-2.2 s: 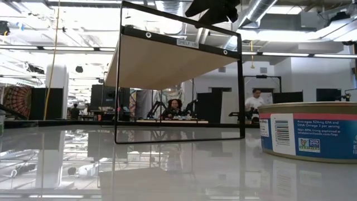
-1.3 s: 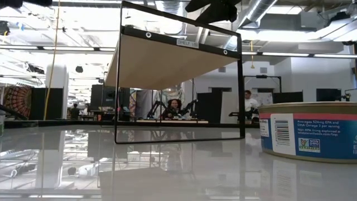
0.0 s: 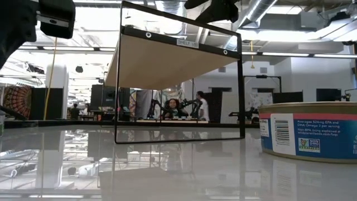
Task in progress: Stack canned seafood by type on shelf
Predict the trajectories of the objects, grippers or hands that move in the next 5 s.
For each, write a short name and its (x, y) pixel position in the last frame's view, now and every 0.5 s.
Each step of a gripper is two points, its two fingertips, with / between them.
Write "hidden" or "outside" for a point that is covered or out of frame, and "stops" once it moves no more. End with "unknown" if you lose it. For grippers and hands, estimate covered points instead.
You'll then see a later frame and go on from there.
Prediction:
blue and pink seafood can: hidden hidden hidden (166, 12) (169, 21) (167, 22) (167, 27) stops
robot's left gripper: outside outside outside (160, 12)/outside (163, 28)/(166, 13) (161, 28)/(165, 13) (158, 34)/(163, 17) (156, 37)/(161, 14) (151, 40)/(155, 19) (152, 37)/(155, 14) (143, 0)/outside
robot's right gripper: (187, 8)/(195, 24) (193, 6)/(197, 24) outside/(187, 10) (190, 2)/(193, 19) outside/(197, 19) (187, 2)/(188, 22) (186, 0)/(187, 21) (186, 0)/(187, 21) (186, 0)/(187, 21) (187, 1)/(187, 22) (216, 8)/(214, 27)

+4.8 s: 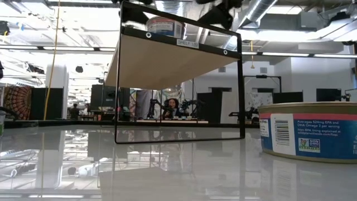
silver seafood can: hidden hidden hidden hidden hidden hidden hidden (294, 113) (294, 113) (294, 113) (276, 98)
robot's left gripper: (150, 24)/(149, 5) outside (107, 7)/outside (99, 2)/outside (91, 22)/(69, 11) (89, 22)/(67, 14) (87, 23)/(65, 17) (89, 26)/(68, 21) (89, 26)/(68, 19) (87, 16)/(66, 5) (94, 18)/(84, 7)
robot's right gripper: (198, 1)/(197, 22) (259, 39)/(254, 54) (294, 98)/(299, 99) (301, 105)/(308, 104) (310, 110)/(308, 109) (314, 121)/(311, 121) (299, 126)/(298, 126) (277, 108)/(277, 108) (278, 79)/(276, 82) (298, 97)/(286, 95) (299, 112)/(291, 109)

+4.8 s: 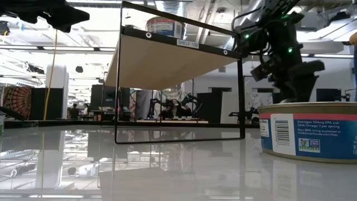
silver seafood can: (293, 113) (249, 75) (206, 38) hidden (150, 25) (148, 24) (145, 19) (139, 23) (133, 28) (131, 29) (133, 33)
robot's left gripper: (87, 14)/(65, 2) (96, 13)/(92, 5) (105, 6)/outside (111, 13)/(109, 7) (110, 19)/(110, 12) (123, 19)/(127, 23) (138, 12)/(139, 20) (137, 21)/(137, 24) (129, 30)/(130, 35) (127, 29)/(127, 35) (132, 31)/(131, 38)
robot's right gripper: (305, 110)/(293, 108) (289, 97)/(284, 95) (209, 38)/(210, 33) (162, 29)/(163, 21) (156, 30)/(157, 23) (150, 24)/(150, 17) (146, 19)/(146, 12) (145, 13)/(145, 6) outside outside/(213, 0) outside/(213, 3)

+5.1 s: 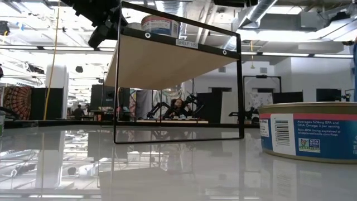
robot's left gripper: (133, 32)/(132, 39) (132, 43)/(129, 50) (134, 39)/(128, 50) (132, 37)/(125, 46) (134, 36)/(127, 45) (89, 23)/(68, 15) outside (20, 83)/outside (10, 109)/outside (6, 117)/(4, 117) (14, 117)/(14, 117)
robot's right gripper: outside/(214, 1) outside outside/(215, 2) outside/(215, 2) outside/(215, 2) (216, 11)/(218, 16) (215, 5)/(217, 10) outside outside outside outside

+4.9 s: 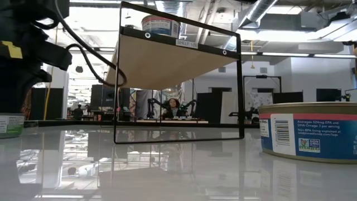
green and white seafood can: (4, 126) (9, 126) (11, 126) (11, 126) (12, 126) (12, 126) (14, 125) (15, 125) (17, 125) (27, 124) (29, 124)
robot's left gripper: (12, 117)/(12, 117) (22, 113)/(22, 113) (20, 113)/(20, 113) (36, 97)/(35, 96) (30, 108)/(26, 103) (27, 117)/(24, 115) (19, 120)/(19, 120) (5, 125)/(5, 125) (4, 126)/(4, 126) (18, 120)/(18, 120) (43, 87)/(43, 87)
robot's right gripper: outside outside outside outside outside/(214, 1) outside outside outside outside outside outside

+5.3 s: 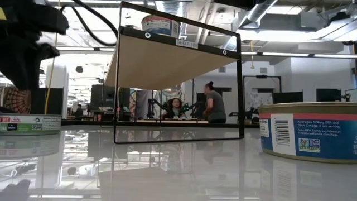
green and white seafood can: (30, 124) (22, 117) (14, 110) (12, 107) (12, 107) (14, 107) (14, 107) (8, 107) (42, 46) (114, 9) (137, 18)
robot's left gripper: (35, 91)/(27, 90) (20, 108)/(7, 114) (1, 120)/(0, 121) outside (0, 60)/outside (55, 66)/(33, 63) (41, 92)/(12, 91) (13, 98)/outside (45, 43)/(34, 36) (112, 5)/outside (130, 24)/(135, 16)

